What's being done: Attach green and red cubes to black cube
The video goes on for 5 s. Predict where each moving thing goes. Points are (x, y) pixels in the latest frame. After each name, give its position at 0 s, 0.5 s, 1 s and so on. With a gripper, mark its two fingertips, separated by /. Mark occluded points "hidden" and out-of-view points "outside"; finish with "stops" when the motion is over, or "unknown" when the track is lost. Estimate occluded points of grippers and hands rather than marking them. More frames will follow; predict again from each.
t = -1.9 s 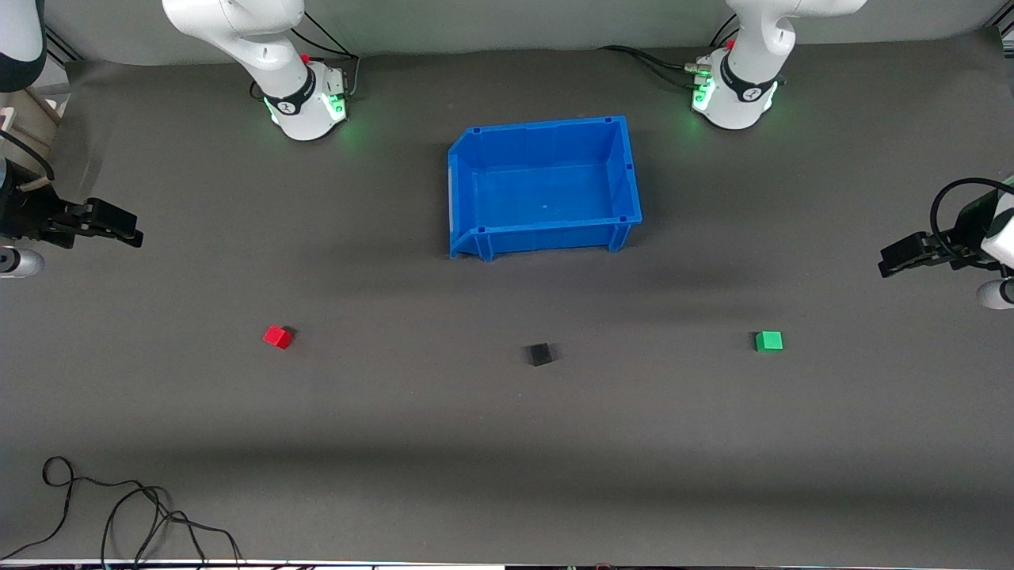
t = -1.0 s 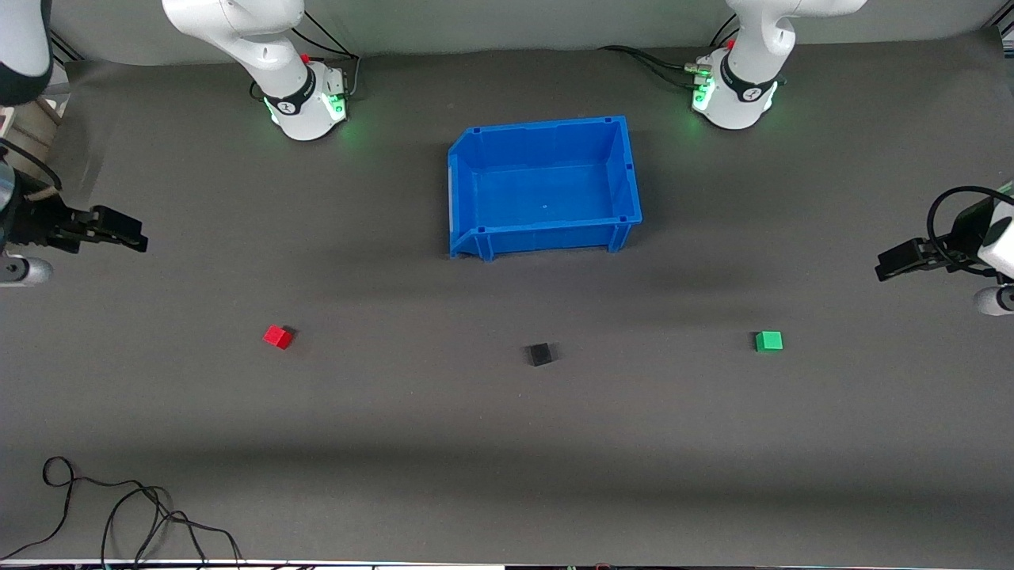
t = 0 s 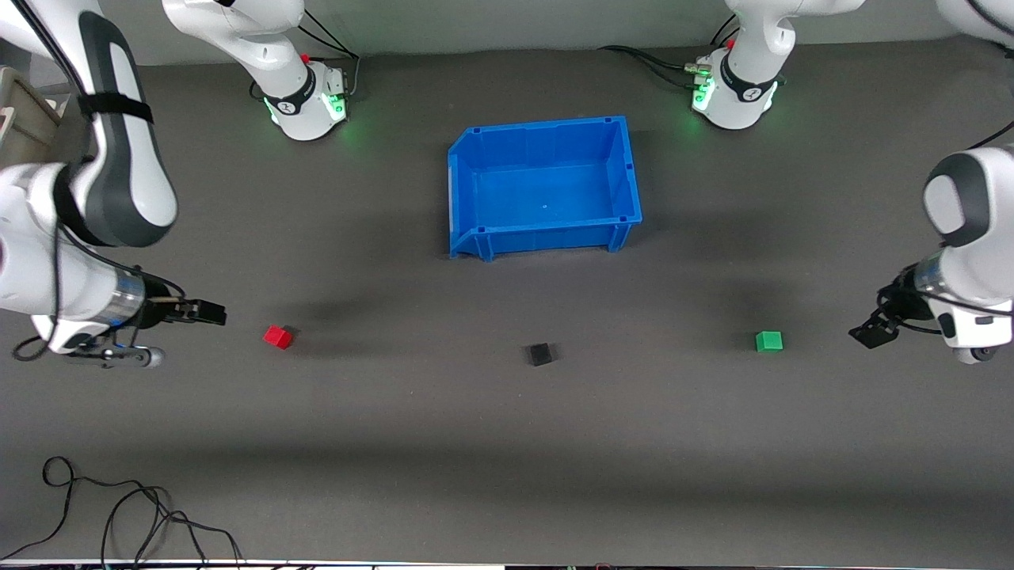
red cube: (279, 337) (279, 337) (279, 337) (279, 337) (279, 337) (279, 337) (289, 337) (340, 333) (406, 334) (459, 339) (490, 349)
green cube: (768, 340) (768, 340) (768, 340) (768, 340) (770, 345) (767, 357) (735, 367) (678, 361) (620, 358) (576, 349) (552, 343)
robot's left gripper: (856, 334)/(882, 296) (810, 348)/(817, 304) (788, 356)/(787, 316) (779, 359)/(776, 322) (778, 355)/(775, 337) (775, 367)/(772, 348) (745, 381)/(743, 360) (693, 374)/(689, 354) (630, 370)/(623, 352) (580, 356)/(575, 338) (561, 351)/(557, 334)
robot's right gripper: (174, 317)/(222, 319) (215, 328)/(252, 338) (238, 336)/(270, 349) (251, 333)/(283, 349) (258, 334)/(290, 349) (266, 337)/(287, 347) (273, 338)/(286, 346) (329, 330)/(339, 344) (411, 325)/(415, 343) (462, 333)/(463, 351) (486, 342)/(485, 359)

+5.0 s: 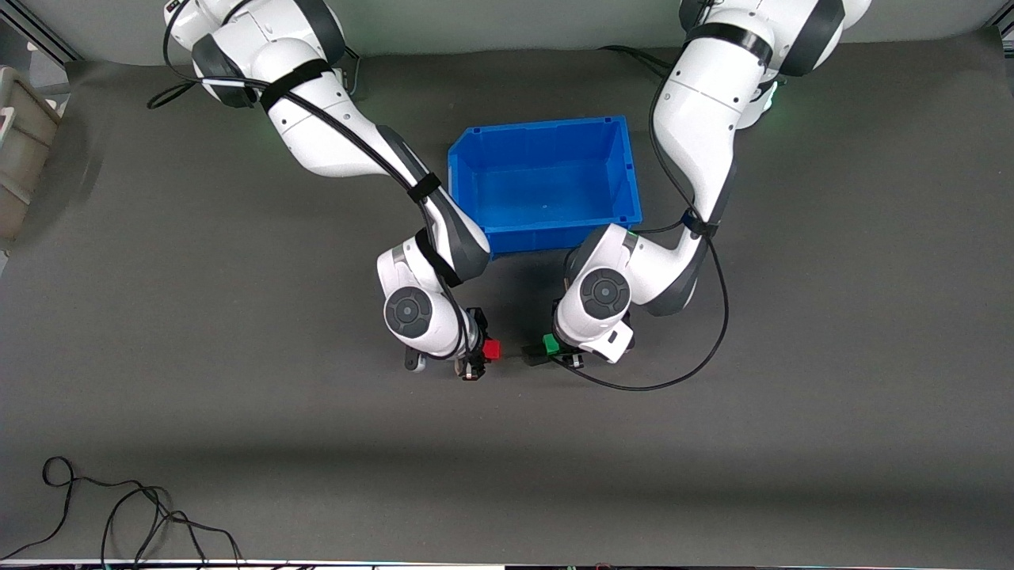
green cube: (551, 344) (550, 347) (546, 350) (542, 352) (542, 355) stops
robot's left gripper: (561, 351)/(557, 334) (561, 355)/(557, 338) (552, 359)/(547, 342) (551, 359)/(547, 342) (551, 360)/(547, 343) (551, 365)/(545, 345) (559, 383)/(547, 342) (615, 398)/(617, 351) (720, 376)/(734, 328) (792, 316)/(835, 284) (880, 286)/(941, 277)
robot's right gripper: (486, 342)/(486, 360) (491, 351)/(489, 369) (500, 354)/(499, 372) (503, 356)/(501, 374) (503, 356)/(502, 374) (503, 356)/(502, 373) (505, 348)/(504, 383) (471, 335)/(480, 381) (345, 268)/(375, 314) (235, 207)/(282, 240) (153, 208)/(206, 224)

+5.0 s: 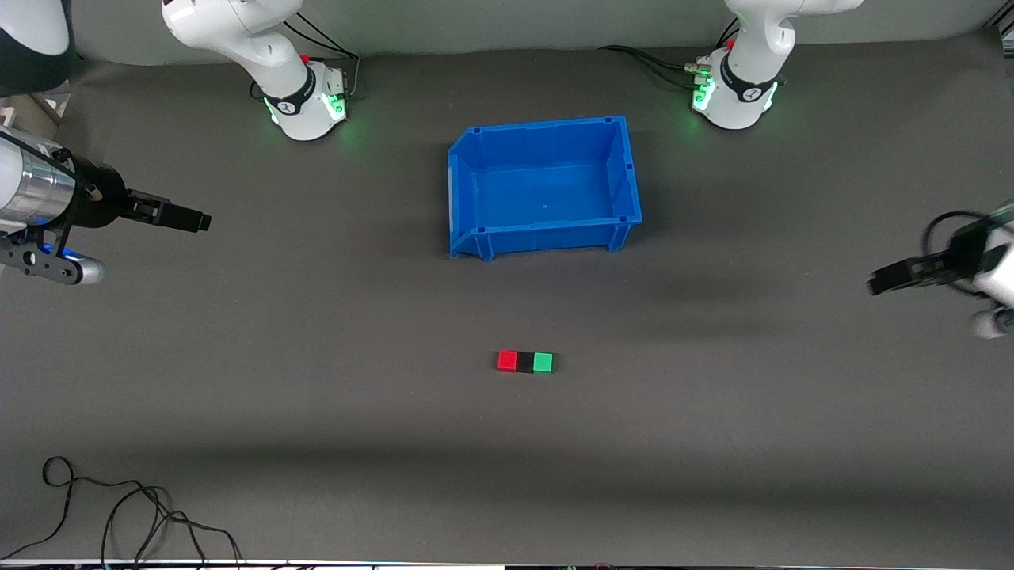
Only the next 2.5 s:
robot's left gripper: (872, 289)/(932, 279) (910, 253)/(975, 249) (898, 250)/(965, 247) (899, 248)/(967, 245) (883, 245)/(952, 243) (865, 245)/(933, 243)
robot's right gripper: (155, 206)/(208, 222) (147, 229)/(204, 236) (158, 227)/(215, 230) (147, 226)/(204, 229) (140, 222)/(198, 224) (125, 216)/(182, 220)

